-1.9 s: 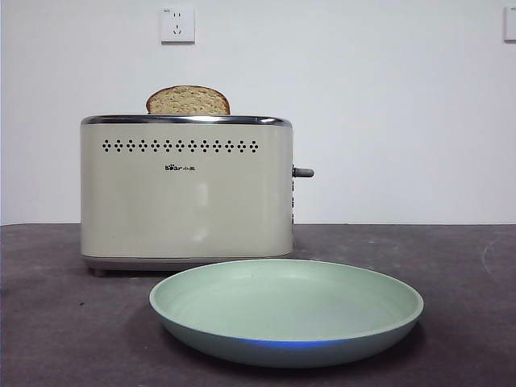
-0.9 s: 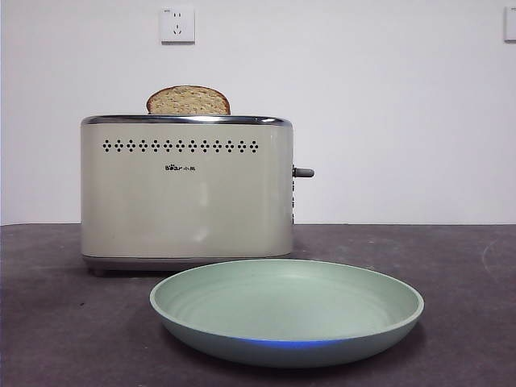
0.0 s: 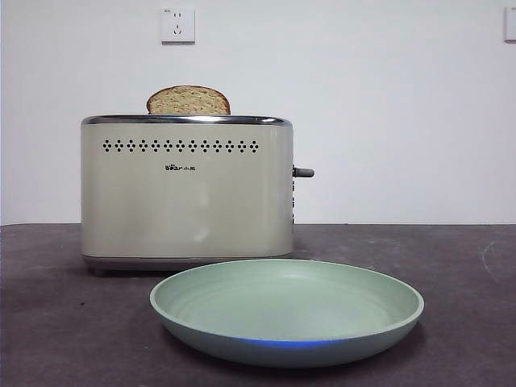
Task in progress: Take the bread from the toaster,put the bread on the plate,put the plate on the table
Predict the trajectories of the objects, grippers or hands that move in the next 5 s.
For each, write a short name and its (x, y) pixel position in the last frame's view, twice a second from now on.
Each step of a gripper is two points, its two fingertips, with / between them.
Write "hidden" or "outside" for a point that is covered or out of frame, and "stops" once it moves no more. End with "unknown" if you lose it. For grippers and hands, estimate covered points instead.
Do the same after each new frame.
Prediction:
slice of bread: (189, 137) (189, 137) (189, 137) (189, 137) (189, 137) (193, 120) (196, 86) (188, 20) hidden hidden (50, 6)
left gripper: outside outside (143, 0)/(115, 18) (177, 63)/(143, 79) (187, 100)/(164, 105) (185, 85)/(172, 88) (184, 52)/(178, 52) outside outside outside outside

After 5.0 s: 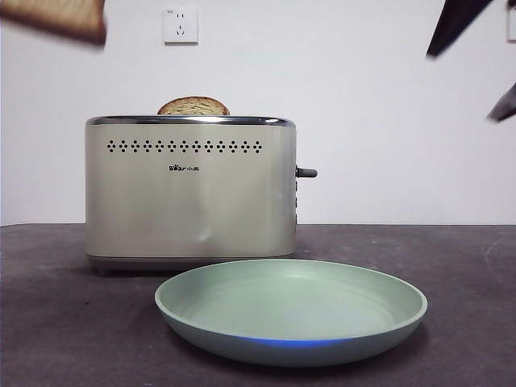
slice of bread: (50, 6) (49, 16) (48, 21) (49, 20) hidden hidden (168, 56) (184, 113) (207, 110) (296, 76) (414, 145)
pale green plate: (287, 312) (287, 312) (287, 312) (284, 313) (273, 256) (237, 167) (189, 130) (190, 134) (213, 122) (302, 86) (423, 148)
left gripper: outside outside outside outside outside outside outside (202, 57)/(170, 80) (222, 0)/(179, 57) outside outside
right gripper: (430, 56)/(490, 119) (380, 163)/(445, 216) (354, 247)/(415, 283) (365, 290)/(390, 301) (364, 247)/(372, 248) (340, 169)/(347, 172) (314, 140)/(321, 144) (314, 142)/(322, 145) (333, 129)/(341, 133) (401, 83)/(409, 87) (510, 133)/(514, 139)

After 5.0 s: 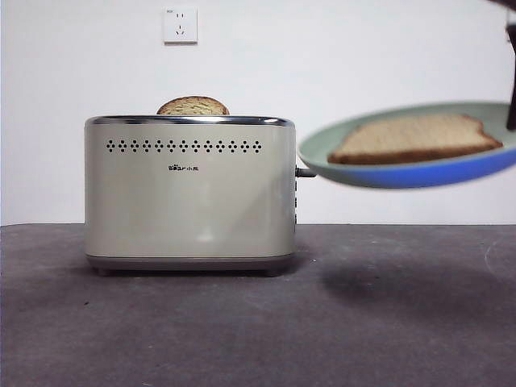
slice of bread: (414, 141) (407, 246) (400, 272) (405, 276) stops
pale green plate: (423, 144) (415, 248) (405, 276) (405, 281) stops
right gripper: (510, 129)/(514, 135) (493, 232)/(500, 238) (479, 266)/(486, 271) (480, 273)/(503, 278) (475, 129)/(514, 137) outside outside outside outside outside outside

